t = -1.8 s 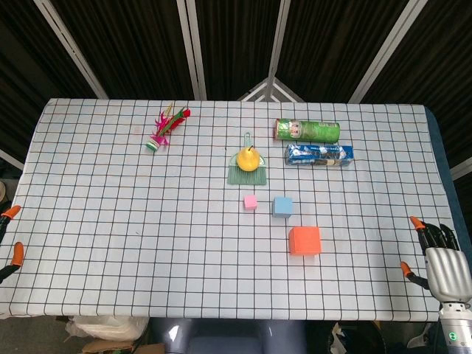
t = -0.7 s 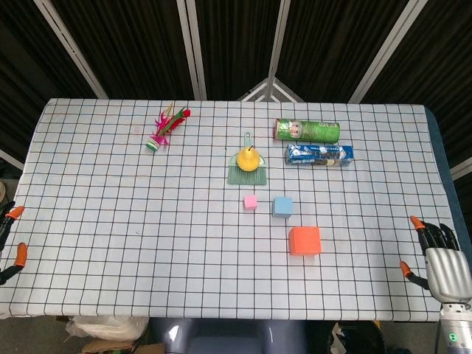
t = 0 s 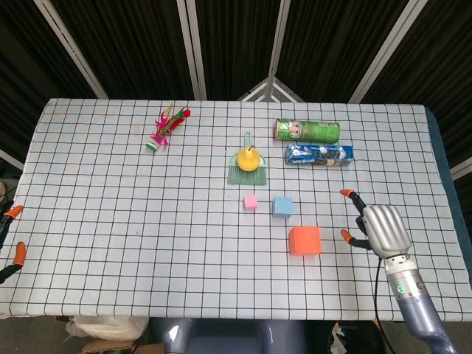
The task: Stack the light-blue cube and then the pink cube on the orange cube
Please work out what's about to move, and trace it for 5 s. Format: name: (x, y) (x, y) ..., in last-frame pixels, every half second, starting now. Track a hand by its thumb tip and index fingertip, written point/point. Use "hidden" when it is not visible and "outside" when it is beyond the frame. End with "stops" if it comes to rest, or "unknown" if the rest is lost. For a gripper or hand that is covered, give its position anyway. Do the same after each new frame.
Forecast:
light-blue cube: (282, 207) (282, 207) (282, 207) (282, 207) (282, 207) (282, 207) (282, 207) (282, 208) (281, 208) (280, 201) (306, 201)
left hand: (21, 243)/(21, 207) (23, 242)/(23, 206) (21, 240)/(21, 204) (19, 239)/(19, 203) (17, 238)/(17, 202) (20, 237)/(19, 201) (20, 237)/(20, 201) (20, 238)/(20, 202) (20, 238)/(19, 202) (17, 238)/(17, 202) (13, 239)/(11, 202)
right hand: (343, 232)/(342, 192) (297, 224)/(296, 194) (288, 220)/(289, 187) (280, 218)/(282, 181) (277, 218)/(277, 181) (280, 216)/(280, 181) (280, 216)/(280, 190) (281, 216)/(280, 195) (280, 216)/(280, 197) (279, 210)/(280, 191) (303, 211)/(305, 190)

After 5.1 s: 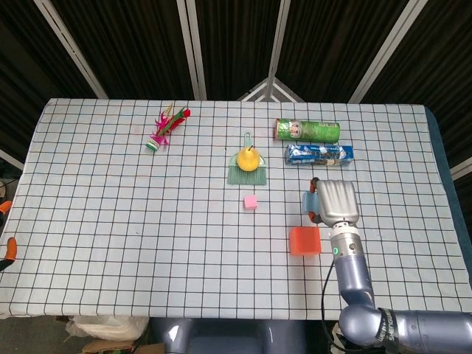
light-blue cube: (313, 202) (324, 219) (317, 230) (312, 236) stops
right hand: (310, 212)/(312, 192) (324, 229)/(325, 207) (318, 241)/(317, 219) (313, 247)/(311, 225) (311, 247)/(308, 225) (310, 247)/(307, 226) (311, 247)/(308, 226) (311, 246)/(308, 226) (313, 248)/(309, 222) (313, 251)/(306, 206) (302, 238)/(296, 193)

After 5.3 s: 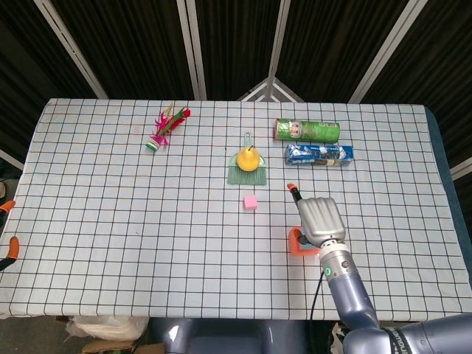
pink cube: (250, 202) (250, 202) (250, 202) (250, 202) (250, 202) (250, 202) (250, 202) (250, 203) (249, 206) (249, 209) (258, 211)
right hand: (296, 231)/(290, 185) (263, 228)/(260, 185) (252, 227)/(248, 188) (252, 227)/(248, 192) (250, 225)/(245, 194) (250, 221)/(245, 190) (251, 216)/(247, 187) (251, 214)/(248, 192) (249, 215)/(248, 198) (249, 217)/(247, 201) (258, 220)/(256, 203)

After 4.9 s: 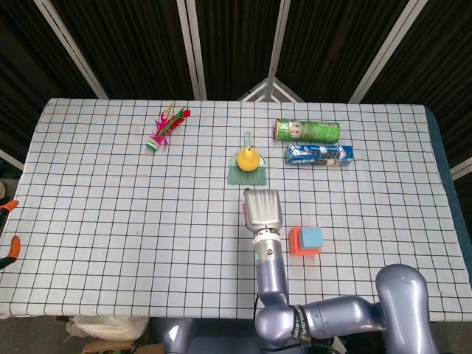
pink cube: (249, 210) (292, 213) (325, 229) (322, 234) (316, 235) (312, 237) stops
right hand: (249, 219)/(247, 202) (291, 223)/(291, 204) (327, 239)/(324, 219) (323, 243)/(321, 224) (316, 244)/(314, 225) (313, 246)/(311, 227) (311, 244)/(309, 225) (313, 243)/(311, 224) (310, 245)/(309, 225) (310, 245)/(307, 219) (315, 248)/(309, 201)

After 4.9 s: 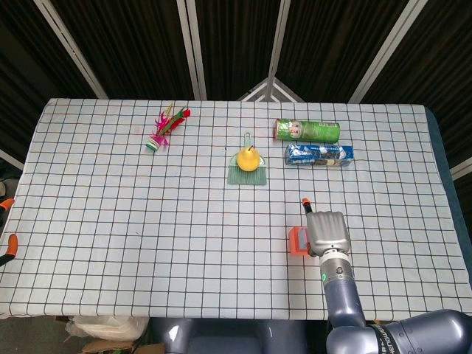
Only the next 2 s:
right hand: (310, 247)/(305, 201) (331, 250)/(326, 204) (378, 250)/(378, 204) (420, 264)/(429, 219) (399, 253)/(400, 208)

